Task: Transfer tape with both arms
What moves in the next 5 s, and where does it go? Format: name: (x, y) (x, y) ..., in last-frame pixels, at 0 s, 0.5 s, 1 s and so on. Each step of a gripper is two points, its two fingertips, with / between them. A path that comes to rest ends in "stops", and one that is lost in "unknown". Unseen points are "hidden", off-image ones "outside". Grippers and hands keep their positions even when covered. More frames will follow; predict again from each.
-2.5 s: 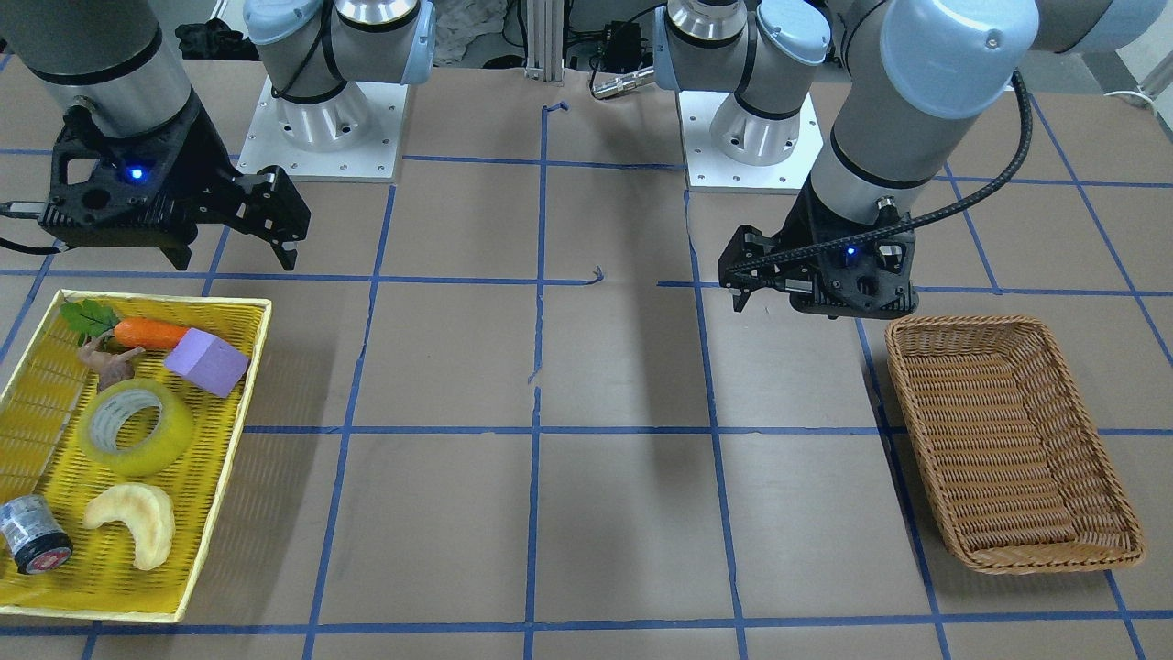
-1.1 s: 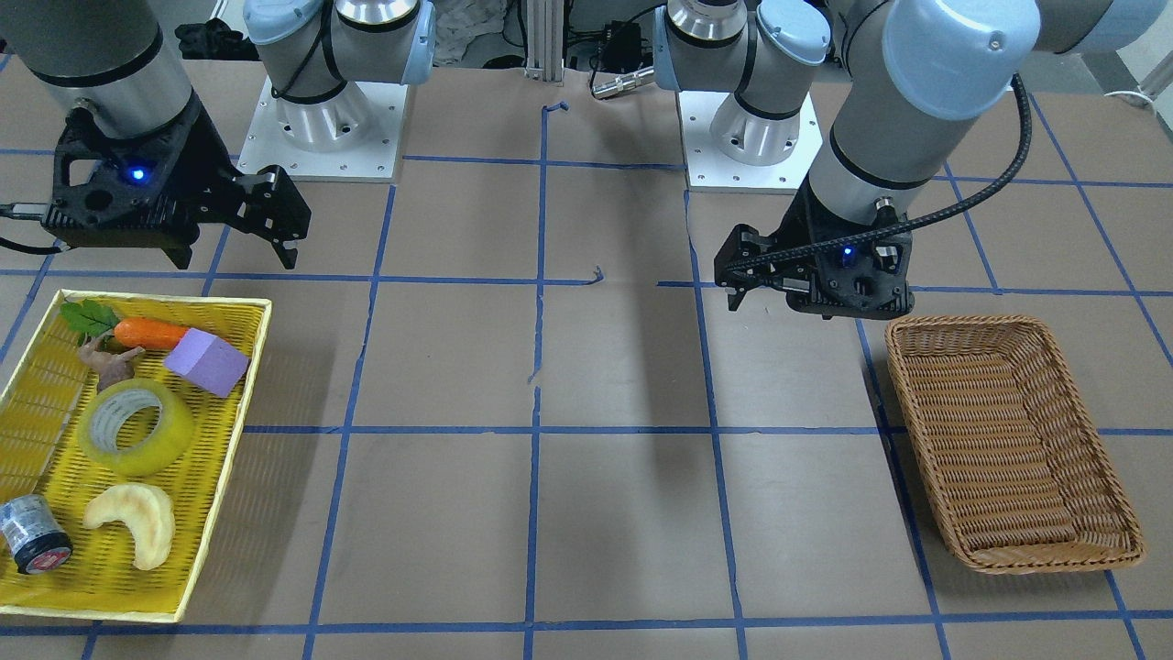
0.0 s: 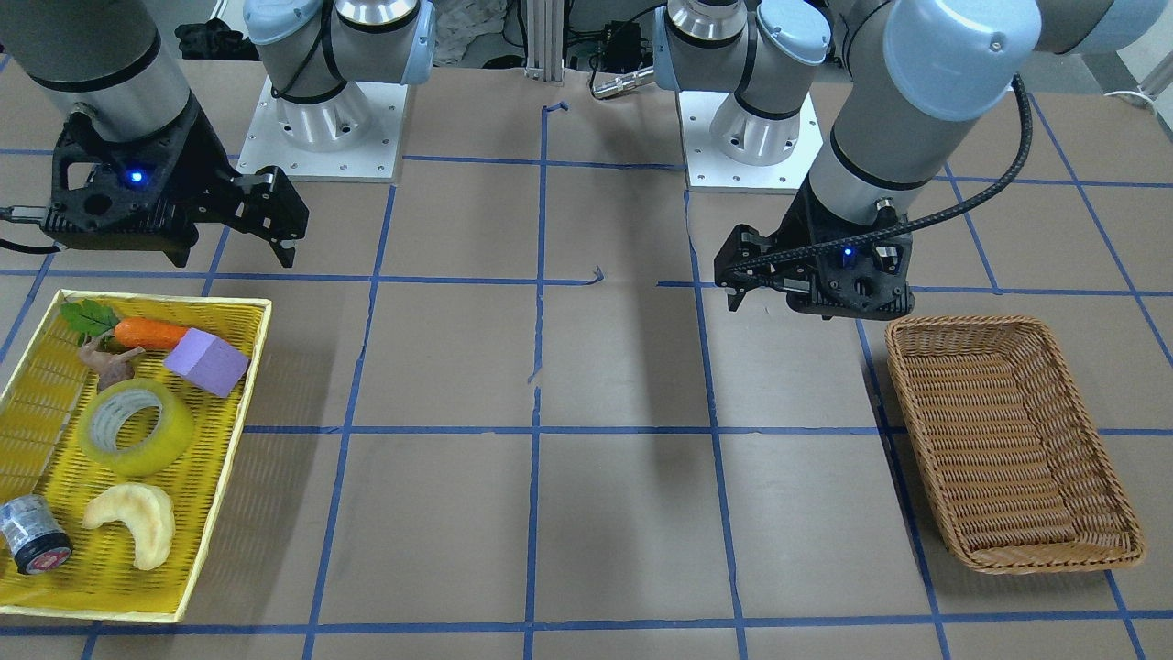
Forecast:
yellow tape roll: (136, 427) (136, 427) (136, 427) (136, 427) (137, 428) (153, 438) (170, 447) (194, 457) (412, 474) (512, 499) (530, 501)
robot's right gripper: (287, 259)/(190, 259) (269, 280)/(169, 280) (141, 360)/(46, 364) (104, 409)/(21, 425) (128, 425)/(58, 446) (112, 433)/(89, 440) (50, 448)/(30, 454) (170, 463)/(148, 467) (387, 475)/(368, 478) (503, 502)/(486, 506) (516, 507)/(493, 513)

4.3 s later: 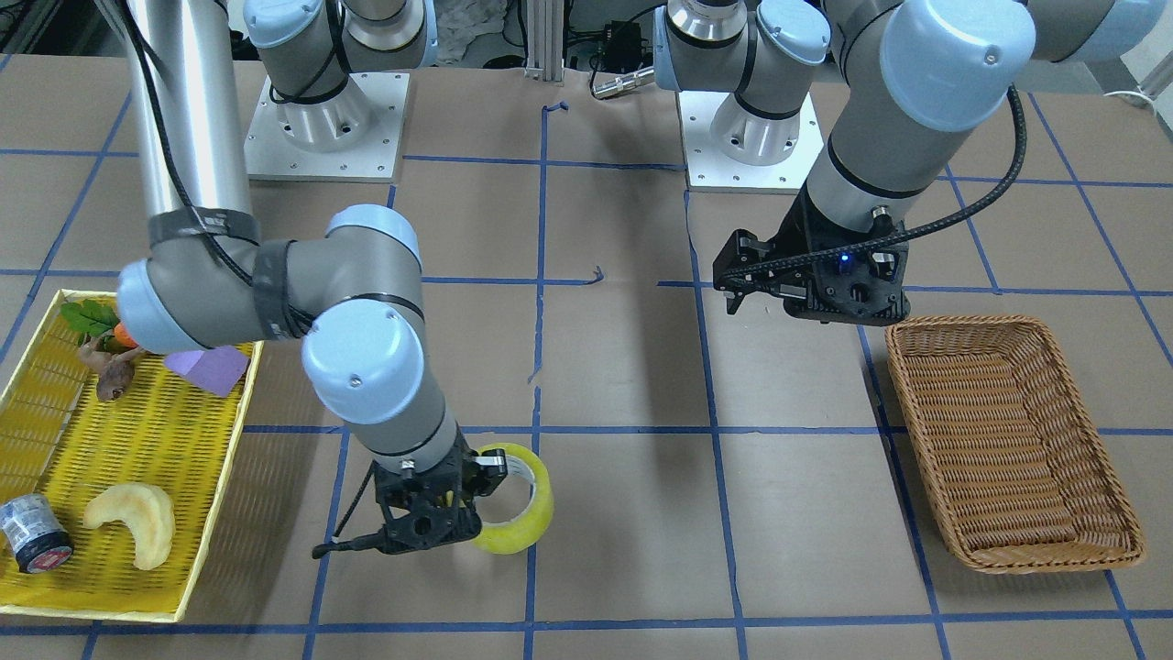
yellow tape roll: (506, 499) (523, 500) (540, 502) (544, 502) (544, 502) (544, 502) (544, 502) (561, 501) (612, 497) (663, 494) (822, 480)
robot's left gripper: (817, 317)/(733, 309) (816, 316)/(732, 308) (815, 320)/(732, 312) (785, 363)/(702, 354) (709, 415)/(628, 410) (644, 462)/(569, 456) (627, 498)/(557, 492) (611, 508)/(554, 502) (594, 500)/(578, 498) (690, 501)/(672, 499) (862, 490)/(844, 490)
robot's right gripper: (465, 498)/(448, 502) (519, 503)/(504, 507) (522, 495)/(463, 510) (445, 388)/(354, 400) (324, 270)/(228, 273) (310, 249)/(215, 250) stops

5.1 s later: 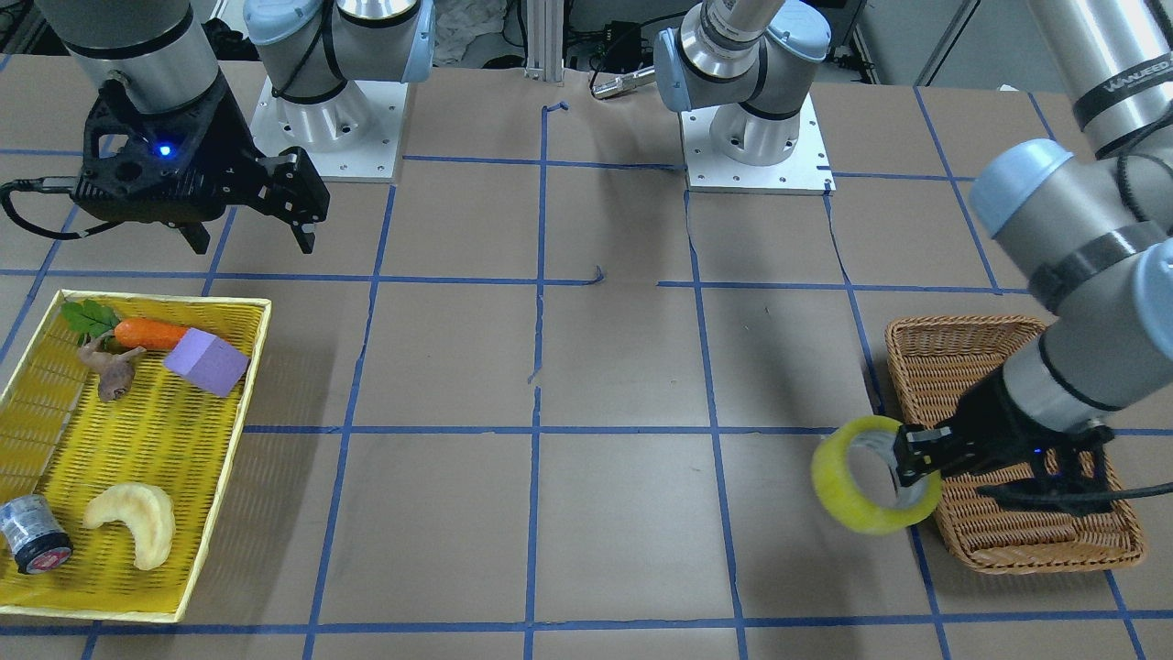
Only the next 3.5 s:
yellow tape roll: (876, 475) (938, 435) (997, 398) (988, 401) (979, 405) stops
robot's left gripper: (915, 479)/(897, 479) (1037, 423)/(1021, 420) (1025, 406)/(1010, 405) (1048, 419)/(1010, 416) (1086, 435)/(1009, 431) (920, 405)/(840, 400) (810, 331)/(727, 322) (825, 293)/(739, 285)

